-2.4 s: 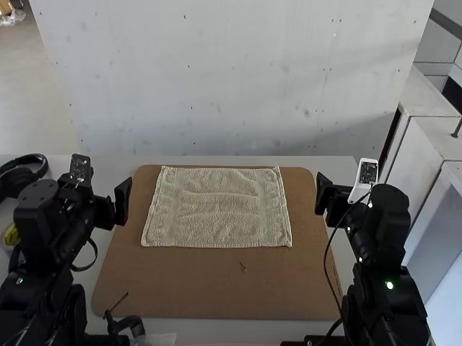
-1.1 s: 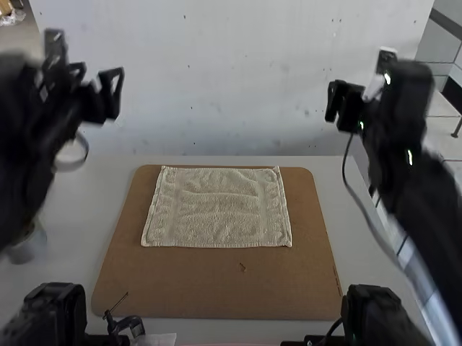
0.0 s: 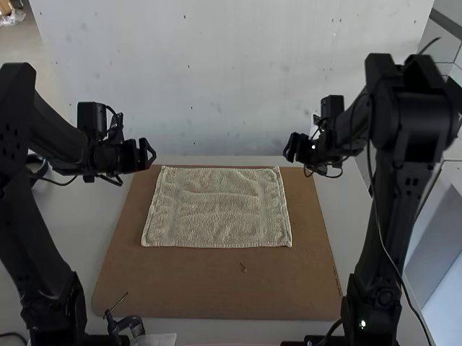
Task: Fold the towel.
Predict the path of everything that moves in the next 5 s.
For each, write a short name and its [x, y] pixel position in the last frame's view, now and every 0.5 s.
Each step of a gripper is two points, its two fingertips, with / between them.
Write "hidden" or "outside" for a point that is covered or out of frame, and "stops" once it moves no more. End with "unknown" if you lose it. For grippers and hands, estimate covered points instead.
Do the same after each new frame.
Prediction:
beige towel: [218, 207] [218, 207] [218, 207] [218, 207] [218, 207] [219, 205] [218, 205] [218, 205] [218, 205] [219, 204] [218, 189]
left gripper: [155, 156]/[141, 158] [154, 155]/[139, 158] [151, 156]/[136, 159] [147, 162]/[133, 165] [157, 159]/[143, 164] [170, 165]/[157, 170] [174, 165]/[160, 171] [172, 170]/[163, 172] [171, 174]/[167, 174] [167, 172]/[165, 172] [158, 146]/[156, 148]
right gripper: [284, 154]/[300, 161] [276, 160]/[291, 168] [269, 166]/[282, 174] [269, 172]/[276, 176] [271, 170]/[273, 173] [269, 163]/[271, 165] [266, 161]/[268, 163] [265, 163]/[267, 165] [266, 165]/[268, 168] [274, 163]/[277, 165] [284, 147]/[286, 149]

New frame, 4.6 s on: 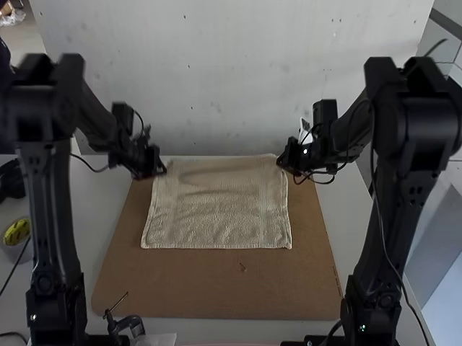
beige towel: [219, 203] [218, 193] [217, 210] [215, 218] [213, 220] [212, 221] [212, 221] [212, 221] [212, 221] [216, 222] [220, 223]
left gripper: [166, 171]/[164, 172] [156, 155]/[155, 156] [151, 191]/[150, 192] [152, 206]/[150, 207] [154, 199]/[145, 203] [156, 188]/[138, 196] [152, 183]/[134, 190] [148, 179]/[129, 184] [148, 178]/[130, 183] [150, 178]/[131, 183] [155, 178]/[136, 183]
right gripper: [276, 162]/[279, 164] [285, 156]/[287, 158] [285, 191]/[287, 193] [282, 200]/[288, 204] [280, 197]/[296, 207] [276, 200]/[297, 211] [272, 208]/[287, 215] [267, 215]/[277, 219] [268, 228]/[274, 230] [269, 228]/[282, 233] [269, 220]/[293, 226]

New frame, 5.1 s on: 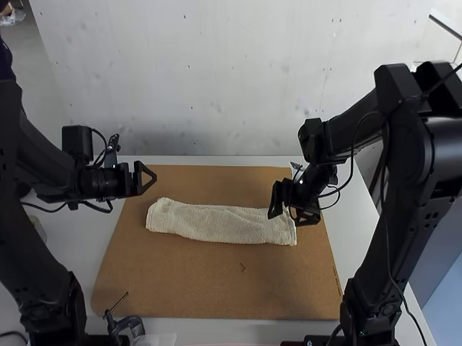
beige towel: [221, 223] [221, 223] [221, 223] [217, 223] [251, 216] [282, 213] [283, 210] [285, 207] [285, 204] [278, 207] [272, 205]
left gripper: [157, 178]/[137, 183] [154, 178]/[135, 183] [151, 177]/[132, 183] [147, 177]/[129, 184] [150, 178]/[131, 184] [152, 177]/[133, 184] [152, 177]/[133, 184] [152, 176]/[133, 183] [151, 175]/[132, 183] [147, 173]/[128, 181] [144, 171]/[126, 179]
right gripper: [269, 218]/[295, 225] [268, 221]/[294, 224] [268, 223]/[293, 223] [268, 226]/[272, 226] [301, 208]/[305, 209] [333, 210]/[337, 211] [316, 199]/[320, 201] [298, 189]/[302, 190] [281, 182]/[285, 184] [266, 192]/[270, 193] [251, 189]/[261, 193]

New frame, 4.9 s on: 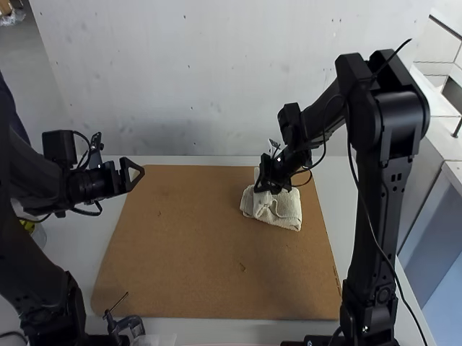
left gripper: [144, 171]/[126, 179] [143, 170]/[125, 179] [143, 173]/[124, 181] [142, 173]/[124, 181] [141, 172]/[122, 181] [139, 171]/[121, 180] [135, 170]/[117, 179] [134, 164]/[115, 174] [132, 151]/[109, 160] stops
right gripper: [254, 190]/[258, 192] [239, 186]/[271, 197] [245, 144]/[275, 160] [246, 189]/[262, 196] [240, 203]/[244, 205] [238, 205]/[240, 208] [239, 195]/[242, 197] [231, 170]/[258, 182] [250, 160]/[279, 178] [247, 187]/[273, 199] [237, 191]/[261, 207]

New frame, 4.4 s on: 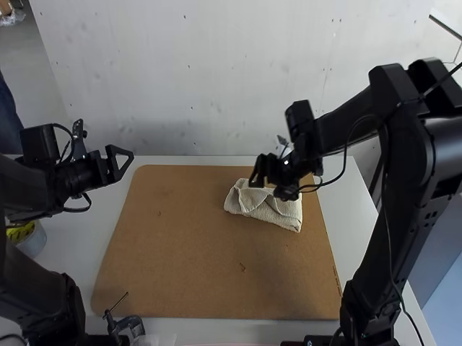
left gripper: [134, 154]/[110, 163] [134, 154]/[110, 163] [134, 154]/[110, 163] [133, 154]/[110, 162] [133, 155]/[110, 164] [133, 156]/[110, 164] [133, 156]/[110, 164] [132, 157]/[109, 165] [131, 154]/[106, 161] [127, 147]/[99, 150] [124, 140]/[92, 140]
right gripper: [249, 186]/[275, 197] [239, 190]/[263, 205] [229, 195]/[252, 213] [231, 200]/[249, 216] [239, 206]/[246, 212] [235, 204]/[239, 207] [229, 193]/[233, 196] [220, 173]/[236, 188] [228, 157]/[255, 179] [265, 149]/[295, 166] [302, 141]/[335, 152]

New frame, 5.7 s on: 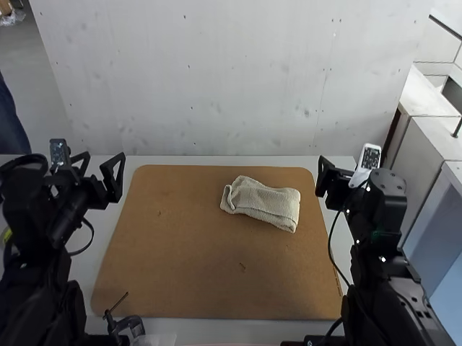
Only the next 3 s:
left gripper: [123, 153]/[89, 152] [123, 156]/[88, 155] [125, 166]/[88, 163] [127, 177]/[89, 173] stops
right gripper: [320, 156]/[357, 166] [320, 169]/[357, 178] stops

